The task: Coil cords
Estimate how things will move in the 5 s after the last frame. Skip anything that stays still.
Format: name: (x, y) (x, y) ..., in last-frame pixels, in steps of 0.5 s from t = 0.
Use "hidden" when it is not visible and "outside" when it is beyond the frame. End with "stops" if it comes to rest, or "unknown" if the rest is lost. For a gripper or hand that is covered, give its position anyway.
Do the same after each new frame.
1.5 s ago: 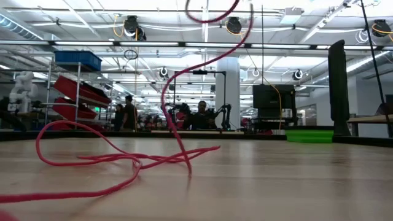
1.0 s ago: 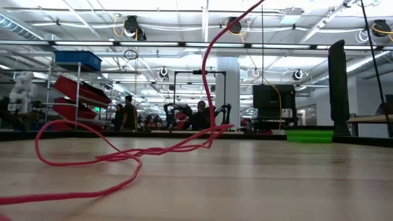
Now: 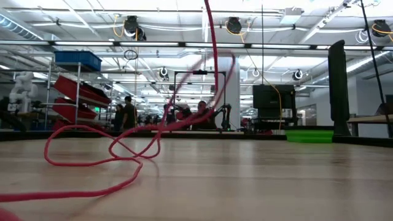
red cord: (140, 128) (142, 131) (144, 134) (143, 135) (140, 135) (138, 140) (137, 149) (121, 147) (107, 146) (103, 148) (102, 151)

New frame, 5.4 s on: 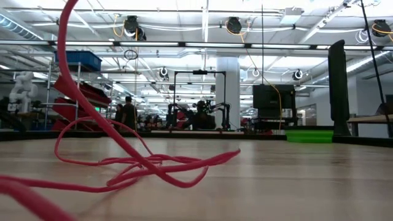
red cord: (101, 153) (117, 146) (135, 124) (142, 124) (146, 125) (147, 125) (135, 123) (120, 119) (108, 124) (156, 140) (179, 152)

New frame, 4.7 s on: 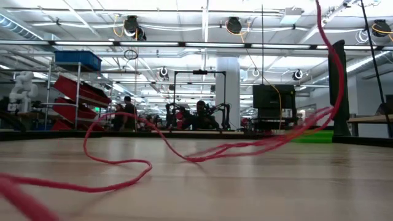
red cord: (176, 150) (182, 154) (188, 157) (194, 158) (198, 158) (197, 158) (196, 158) (188, 156) (155, 148) (149, 139) (142, 131)

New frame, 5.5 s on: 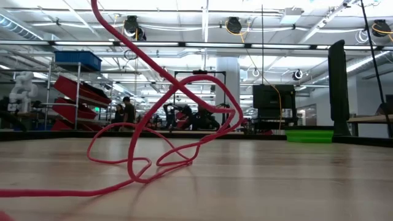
red cord: (141, 129) (140, 128) (129, 124) (130, 124) (137, 125) (151, 126) (174, 126) (196, 118) (192, 112) (188, 108) (183, 107)

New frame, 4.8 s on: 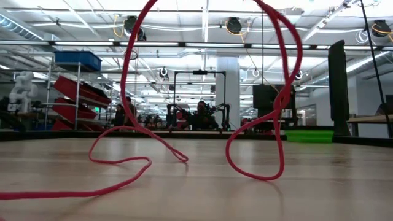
red cord: (184, 108) (181, 106) (181, 104) (178, 103) (161, 109) (144, 114) (146, 111) (147, 110) (146, 117) (145, 123) (177, 117)

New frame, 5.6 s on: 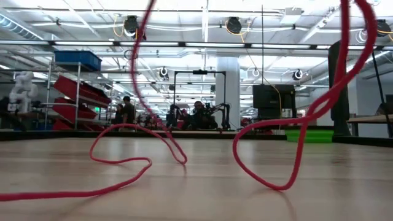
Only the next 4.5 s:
red cord: (216, 109) (172, 134) (119, 136) (155, 116) (179, 110) (195, 114) (211, 117) (201, 123) (184, 129) (174, 133)

